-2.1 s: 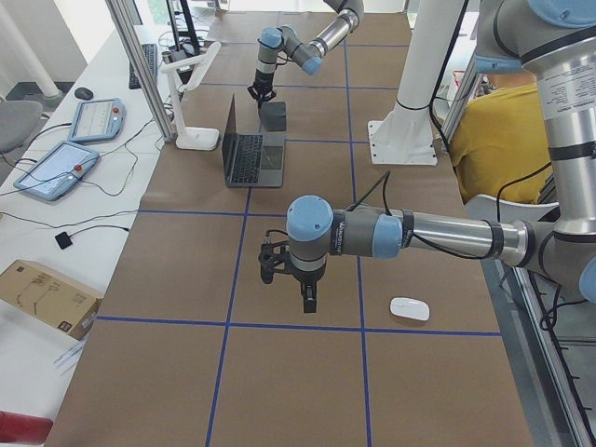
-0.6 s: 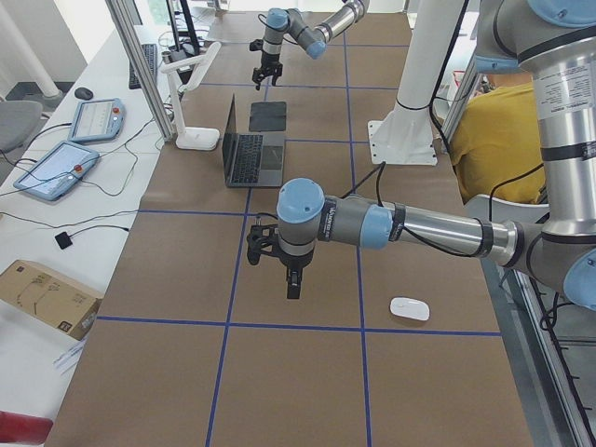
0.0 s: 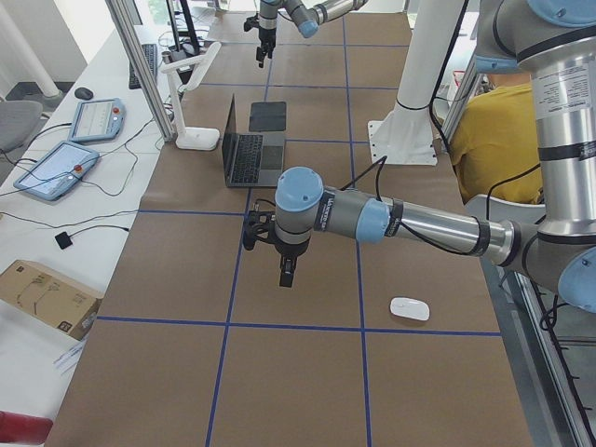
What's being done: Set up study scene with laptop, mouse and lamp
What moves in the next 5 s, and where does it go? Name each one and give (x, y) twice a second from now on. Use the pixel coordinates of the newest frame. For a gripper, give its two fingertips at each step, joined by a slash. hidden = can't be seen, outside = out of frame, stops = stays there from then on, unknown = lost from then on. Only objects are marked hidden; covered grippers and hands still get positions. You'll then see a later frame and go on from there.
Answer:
robot's left gripper: (285, 282)/(290, 250) (291, 264)/(298, 233) (321, 288)/(329, 258) (363, 308)/(368, 278) (389, 314)/(392, 283) (392, 312)/(395, 282) (388, 304)/(392, 277) (395, 320)/(399, 293) (398, 332)/(402, 304) (404, 323)/(406, 296) (413, 317)/(414, 291)
robot's right gripper: (262, 68)/(270, 60) (275, 43)/(276, 33) (287, 30)/(286, 21) stops

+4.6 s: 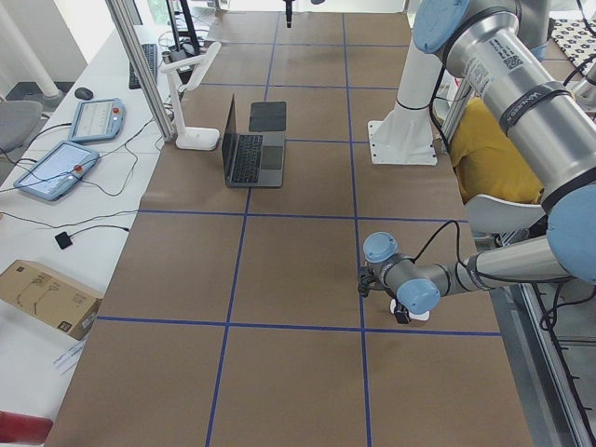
white computer mouse: (410, 308) (410, 308) (410, 308) (410, 308) (410, 305) (411, 296) (412, 291) hidden hidden (343, 194) (323, 149)
robot's left gripper: (407, 320)/(409, 293) (413, 318)/(415, 291) (413, 320)/(415, 294) (412, 323)/(414, 298) (413, 323)/(414, 302) (412, 316)/(413, 299) (413, 290)/(414, 273) (402, 268)/(403, 252) (377, 238)/(377, 223) (347, 205)/(347, 191) (326, 158)/(326, 146)

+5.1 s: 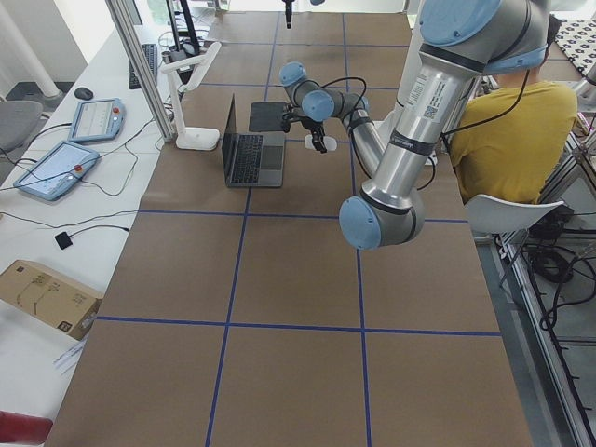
white computer mouse: (320, 143) (306, 118) (294, 112) (283, 108) (272, 105) (271, 106) (270, 107) (269, 108) (268, 111) stops
robot's left gripper: (324, 152)/(324, 141) (310, 125)/(309, 115) (295, 110)/(294, 101) (284, 110)/(283, 101) (276, 113)/(274, 105) (277, 113)/(276, 105) (275, 114)/(273, 105) (273, 116)/(271, 106) (273, 117)/(270, 103) (273, 114)/(271, 100) (281, 114)/(280, 99)

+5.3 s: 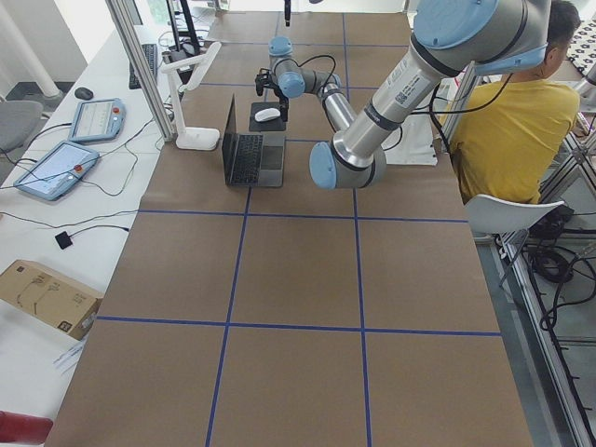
robot's left gripper: (285, 122)/(285, 105) (286, 139)/(291, 121) (272, 173)/(281, 154) (259, 233)/(274, 210) (256, 314)/(273, 284) (282, 355)/(290, 317) (288, 351)/(288, 313) (277, 346)/(279, 308) (268, 340)/(274, 303) (272, 336)/(277, 299) (274, 338)/(279, 301)
robot's right gripper: (288, 28)/(289, 19) (288, 27)/(289, 18) (289, 26)/(290, 17) (289, 26)/(290, 17) (289, 25)/(290, 16) (289, 21)/(290, 13) (291, 17)/(293, 8) (294, 14)/(297, 6) stops

